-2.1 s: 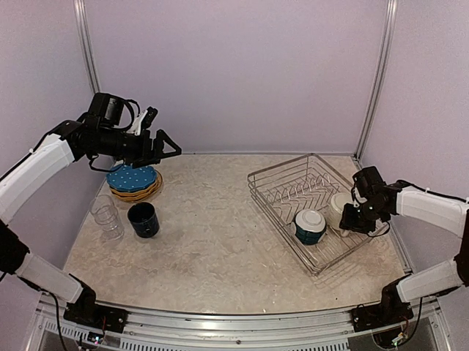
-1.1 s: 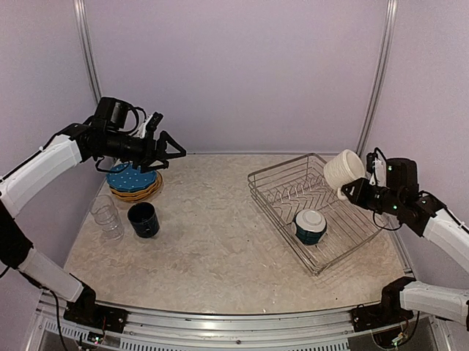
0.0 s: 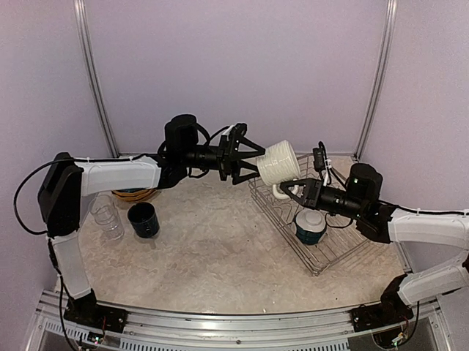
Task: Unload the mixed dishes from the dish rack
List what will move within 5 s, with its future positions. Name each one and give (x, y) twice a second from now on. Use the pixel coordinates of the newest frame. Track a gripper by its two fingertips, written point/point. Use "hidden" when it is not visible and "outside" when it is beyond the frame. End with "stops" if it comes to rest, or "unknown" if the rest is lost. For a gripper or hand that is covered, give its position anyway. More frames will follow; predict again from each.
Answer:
cream ribbed mug: (278, 166) (270, 161) (256, 173) (218, 195) (187, 216) (184, 219) stops
robot's left gripper: (263, 172)/(264, 153) (272, 157)/(270, 149) (260, 160)/(259, 158) (230, 187)/(233, 185) (201, 217)/(204, 217) (196, 220)/(199, 220) (191, 223)/(201, 223) (183, 198)/(208, 197) (170, 164)/(198, 164) (162, 159)/(189, 161) (162, 159)/(190, 162)
robot's right gripper: (281, 186)/(282, 186) (272, 182)/(273, 183) (268, 184)/(277, 188) (300, 176)/(324, 178) (307, 181)/(334, 181) (309, 183)/(337, 184) (311, 197)/(340, 196) (310, 210)/(335, 218) (309, 209)/(329, 229) (310, 215)/(326, 239) (311, 213)/(324, 236)

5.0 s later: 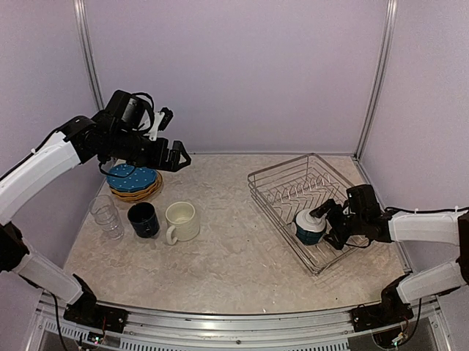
teal and white bowl: (310, 227) (306, 225) (303, 230) (303, 230) (302, 227) (300, 223) (298, 221) (298, 221) (301, 214) (294, 190) (232, 188)
robot's left gripper: (162, 159)/(189, 162) (163, 161)/(191, 164) (166, 164)/(193, 166) (167, 165)/(194, 167) (167, 165)/(194, 167) (168, 166)/(194, 167) (168, 166)/(195, 167) (168, 166)/(195, 167) (168, 166)/(195, 167) (160, 164)/(187, 162) (116, 142)/(141, 130)
robot's right gripper: (312, 213)/(325, 236) (311, 208)/(323, 230) (310, 201)/(321, 222) (305, 221)/(320, 244) (302, 217)/(313, 239) (307, 204)/(314, 225) (302, 207)/(306, 222) (297, 208)/(298, 216) (296, 208)/(296, 208) (293, 178)/(294, 178) (217, 197)/(218, 196)

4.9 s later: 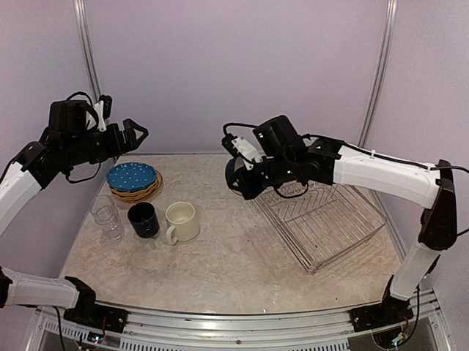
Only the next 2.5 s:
teal and white bowl: (239, 175) (200, 247) (198, 254) stops
robot's left gripper: (122, 142)/(147, 132) (98, 136)/(121, 121) (99, 137)/(122, 122) (98, 135)/(121, 120) (96, 122)/(117, 108) (77, 106)/(96, 91)
robot's right gripper: (230, 186)/(230, 185) (194, 264)/(194, 263) (195, 275)/(197, 267) (200, 227)/(215, 201) (281, 131)/(316, 118) (345, 93)/(381, 91)

